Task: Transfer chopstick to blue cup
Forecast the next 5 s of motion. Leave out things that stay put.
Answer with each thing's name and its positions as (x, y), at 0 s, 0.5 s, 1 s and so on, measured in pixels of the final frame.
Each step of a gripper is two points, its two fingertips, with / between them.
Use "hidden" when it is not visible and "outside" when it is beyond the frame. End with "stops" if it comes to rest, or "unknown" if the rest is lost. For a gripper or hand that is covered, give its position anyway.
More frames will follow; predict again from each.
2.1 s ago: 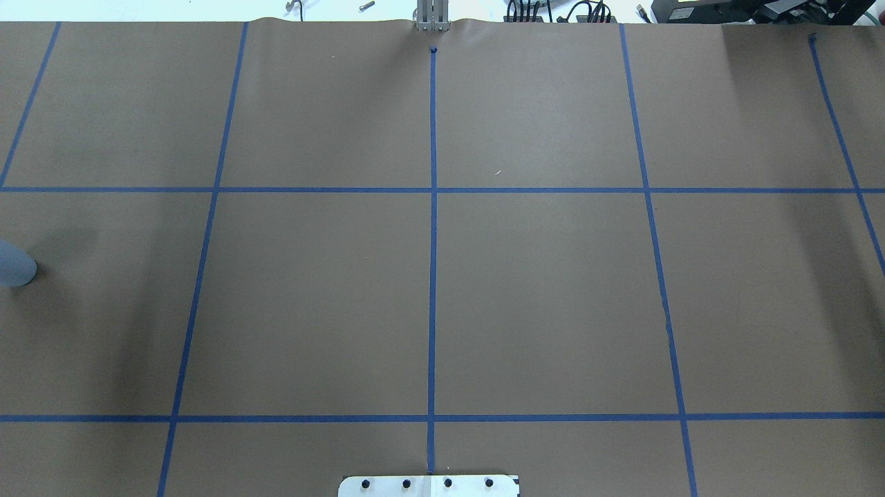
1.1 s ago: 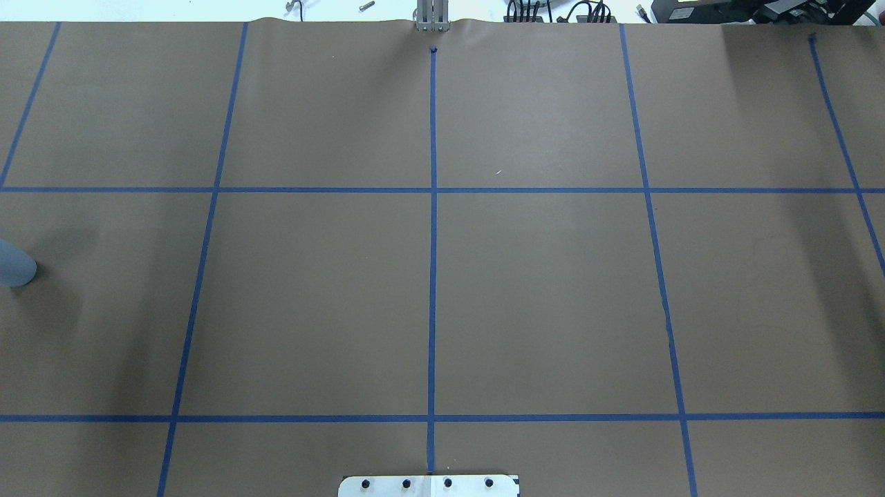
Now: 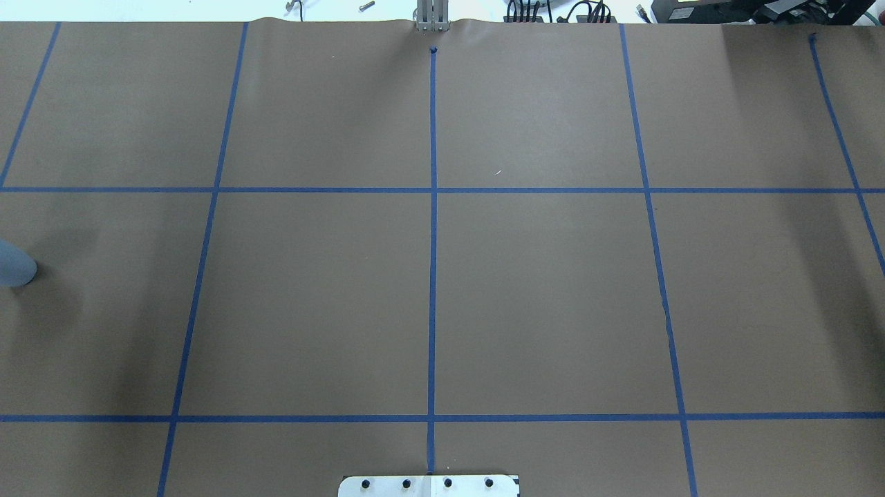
blue cup: (8, 262) (8, 262) (8, 262) (8, 262) (11, 261) (93, 224) (176, 189) (271, 193) (366, 196) (441, 198) (442, 197)
robot's left gripper: outside outside outside outside outside outside (138, 189)/(141, 189) (343, 205)/(346, 204) (401, 189)/(404, 188) (419, 199)/(422, 198) (414, 199)/(429, 195)

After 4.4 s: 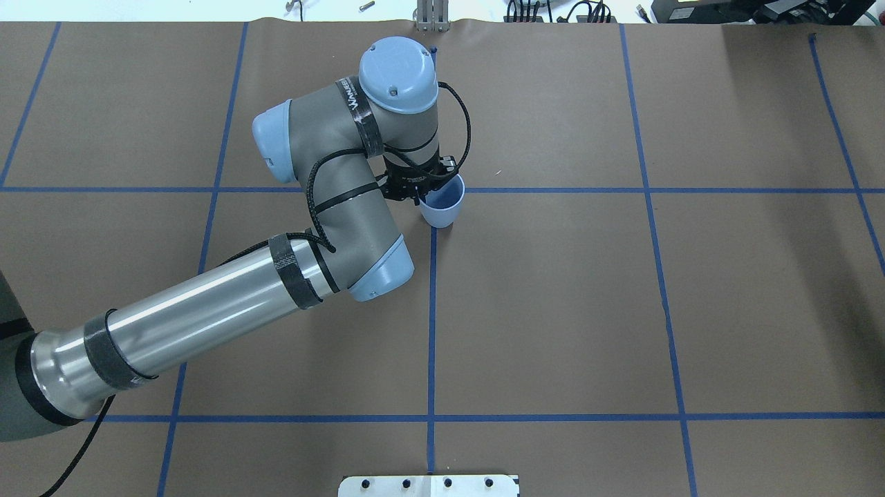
robot's left gripper: (417, 201)/(419, 200) (417, 199)/(426, 196) (395, 193)/(441, 181) (362, 188)/(419, 173) (299, 175)/(356, 163) (239, 164)/(298, 158) stops

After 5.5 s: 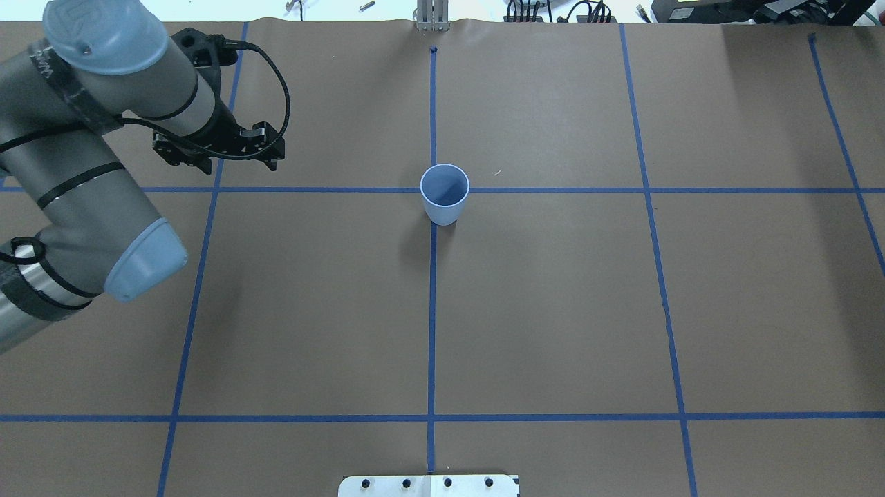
pink chopstick: hidden hidden (828, 65) (633, 75) (502, 97) (476, 123) (476, 131) (462, 160) stops
robot's left gripper: (168, 166)/(228, 169) (56, 147)/(118, 159) outside/(41, 164) outside/(22, 174) outside outside outside/(0, 181) outside/(1, 179) outside/(5, 177) outside/(4, 176) outside
robot's right gripper: outside outside outside (662, 8)/(668, 10) (529, 42)/(535, 45) (495, 72)/(501, 74) (497, 80)/(503, 82) (478, 79)/(518, 93) (542, 54)/(601, 74) (735, 93)/(791, 94) outside

